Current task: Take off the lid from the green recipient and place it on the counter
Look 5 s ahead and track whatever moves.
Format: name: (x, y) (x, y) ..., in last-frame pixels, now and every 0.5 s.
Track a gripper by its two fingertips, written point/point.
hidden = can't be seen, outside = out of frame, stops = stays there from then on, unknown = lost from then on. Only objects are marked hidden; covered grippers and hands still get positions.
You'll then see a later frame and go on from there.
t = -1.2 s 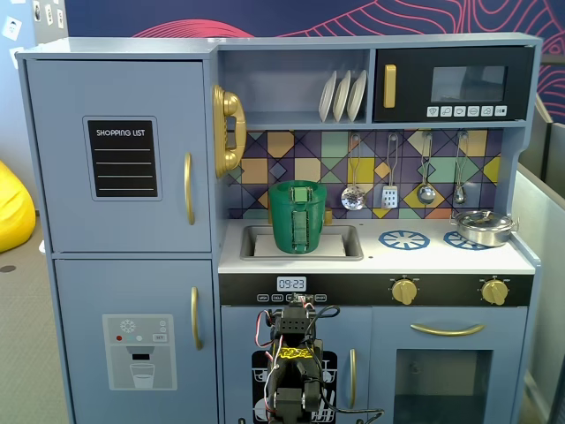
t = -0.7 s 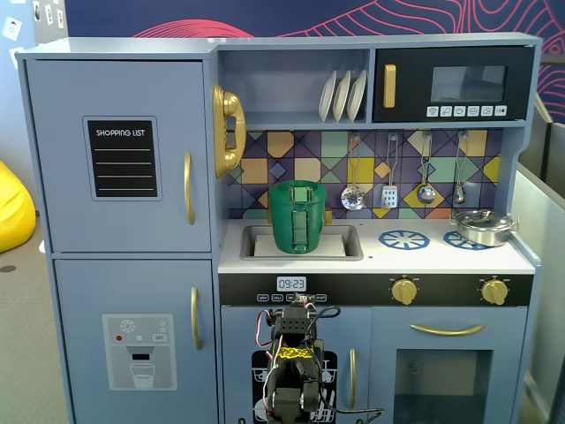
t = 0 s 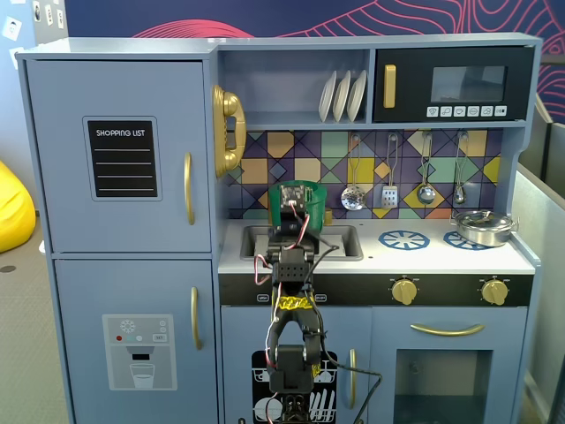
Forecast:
green plastic lid: (298, 192) (298, 192) (298, 192) (298, 192) (298, 192) (298, 192) (315, 179) (336, 163) (369, 196) (395, 225) (395, 237)
black robot gripper: (290, 223)/(298, 223) (287, 201)/(306, 199) (291, 193)/(313, 193) (293, 190)/(314, 190) (295, 190)/(313, 190) (294, 191)/(308, 191) (310, 181)/(323, 181) (329, 168)/(343, 169) (358, 200)/(371, 201) (382, 226)/(395, 227) (382, 231)/(400, 230)

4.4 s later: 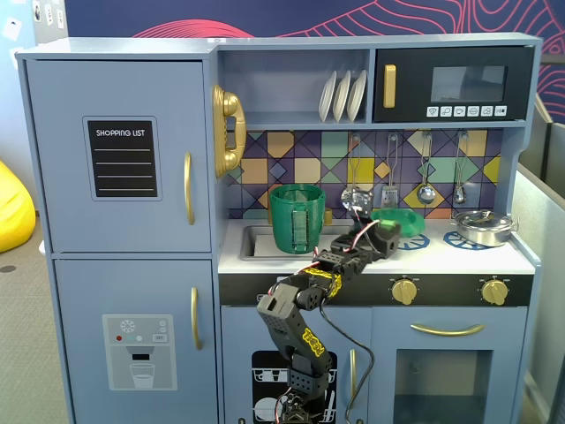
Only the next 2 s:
green plastic lid: (395, 223) (395, 235) (395, 246) stops
black robot gripper: (381, 225)/(394, 226) (382, 230)/(399, 230) (383, 234)/(403, 233) (334, 254)/(351, 255) (313, 306)/(323, 308)

